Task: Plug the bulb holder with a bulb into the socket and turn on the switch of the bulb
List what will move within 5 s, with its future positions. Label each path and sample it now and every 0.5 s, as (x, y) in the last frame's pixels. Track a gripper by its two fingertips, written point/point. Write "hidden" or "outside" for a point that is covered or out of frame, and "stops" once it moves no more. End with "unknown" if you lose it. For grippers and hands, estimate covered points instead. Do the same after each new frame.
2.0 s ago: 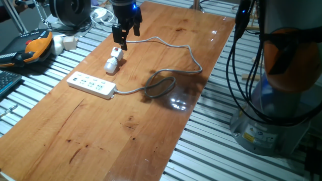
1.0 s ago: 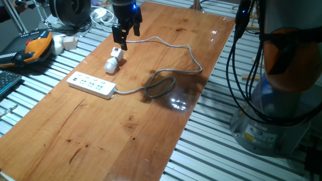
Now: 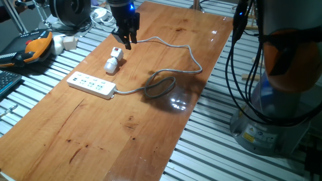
gripper: (128, 48)/(134, 42) (130, 47)/(131, 46) (129, 47)/(129, 47) (128, 47)/(128, 47) (126, 49)/(126, 49) (126, 46)/(126, 46) (126, 45)/(126, 45) (123, 42)/(123, 42) (122, 41)/(122, 41) stops

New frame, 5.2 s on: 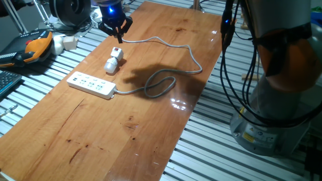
gripper: (120, 42)/(120, 42) (118, 41)/(118, 41) (115, 42)/(115, 42) (114, 44)/(114, 44) (113, 42)/(113, 42) (114, 43)/(114, 43) stops

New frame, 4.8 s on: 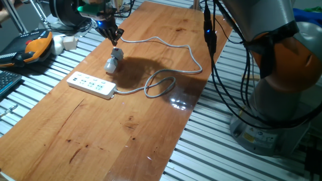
gripper: (114, 44)/(114, 44) (113, 44)/(115, 45) (109, 43)/(117, 45) (106, 42)/(119, 46) (107, 44)/(120, 48) (107, 46)/(120, 49) (108, 48)/(121, 51) (109, 49)/(121, 53) stops

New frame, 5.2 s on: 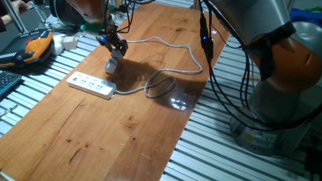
white bulb holder with bulb: (114, 61) (114, 61) (114, 60) (112, 58) (107, 57) (104, 59) (101, 60) (100, 61) (98, 61) (97, 61) (92, 63)
gripper: (111, 51)/(123, 54) (113, 52)/(122, 55) (114, 52)/(121, 54) (113, 49)/(121, 51) (108, 50)/(116, 51) (103, 52)/(112, 53) (100, 53)/(109, 54) (99, 53)/(108, 55) (99, 53)/(108, 55) (99, 52)/(107, 55) (96, 55)/(105, 57)

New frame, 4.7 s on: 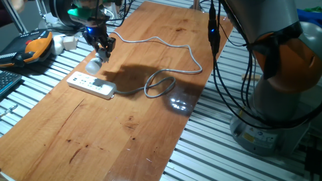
white bulb holder with bulb: (97, 61) (90, 64) (84, 70) (81, 74) (78, 77) (77, 80) (77, 81) stops
gripper: (99, 53)/(107, 56) (93, 55)/(102, 58) (87, 61)/(96, 64) (83, 66)/(92, 70) (82, 69)/(91, 73) (82, 71)/(90, 75) (82, 72)/(90, 75) stops

